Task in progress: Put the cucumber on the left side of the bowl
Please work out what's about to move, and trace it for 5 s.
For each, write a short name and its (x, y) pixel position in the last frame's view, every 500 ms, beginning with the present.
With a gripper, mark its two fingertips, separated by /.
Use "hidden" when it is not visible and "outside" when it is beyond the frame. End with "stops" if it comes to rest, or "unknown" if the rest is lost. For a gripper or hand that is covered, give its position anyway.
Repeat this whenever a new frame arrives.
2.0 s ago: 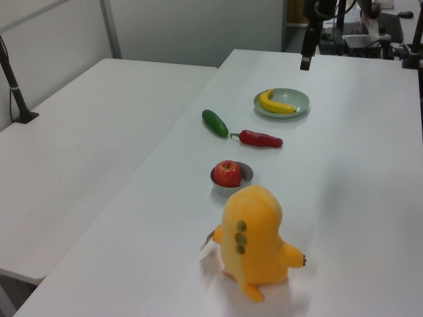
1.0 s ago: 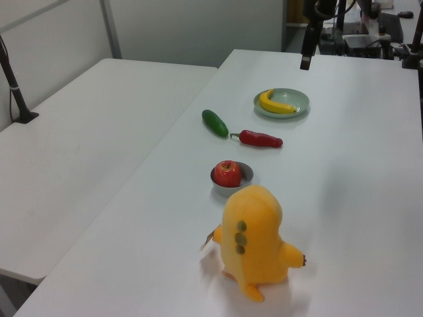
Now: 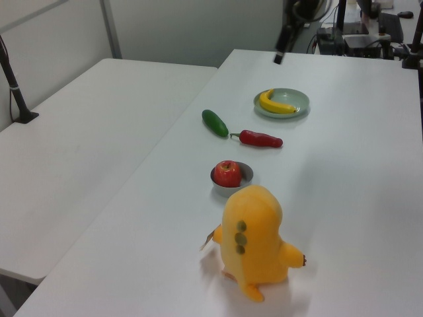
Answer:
green cucumber: (215, 123) (215, 123) (215, 123) (215, 123) (215, 123) (215, 123) (215, 123) (214, 122) (212, 120) (208, 94) (210, 73)
gripper: (287, 52)/(278, 63) (257, 51)/(239, 59) (240, 70)/(220, 76) (230, 94)/(210, 98) (226, 112)/(206, 116) (224, 117)/(205, 122) (224, 120)/(205, 125) (219, 123)/(208, 127) (217, 123)/(208, 126) (212, 97)/(203, 100) (215, 70)/(205, 72)

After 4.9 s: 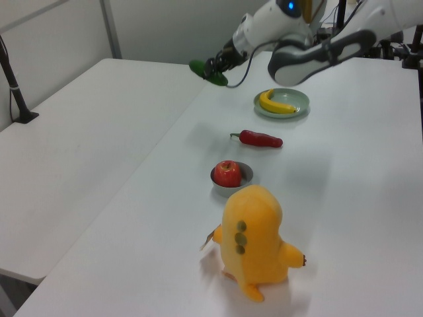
green cucumber: (208, 73) (215, 73) (222, 102) (226, 143) (225, 173) (225, 188) (225, 196) (224, 201) stops
gripper: (213, 76)/(203, 78) (221, 74)/(210, 76) (230, 101)/(219, 105) (232, 142)/(223, 149) (230, 174)/(223, 183) (231, 187)/(225, 198) (233, 183)/(224, 199) (232, 170)/(220, 191) (236, 135)/(219, 152) (274, 87)/(251, 98) (319, 53)/(293, 61)

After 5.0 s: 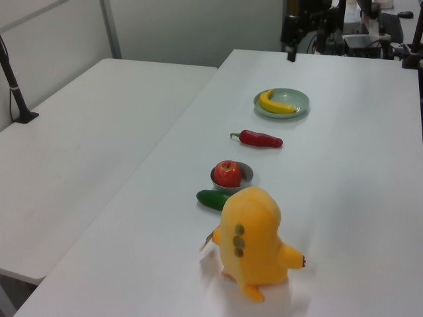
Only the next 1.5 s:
gripper: (319, 53)/(293, 61) (332, 45)/(309, 55) (327, 43)/(314, 53) (311, 42)/(306, 53)

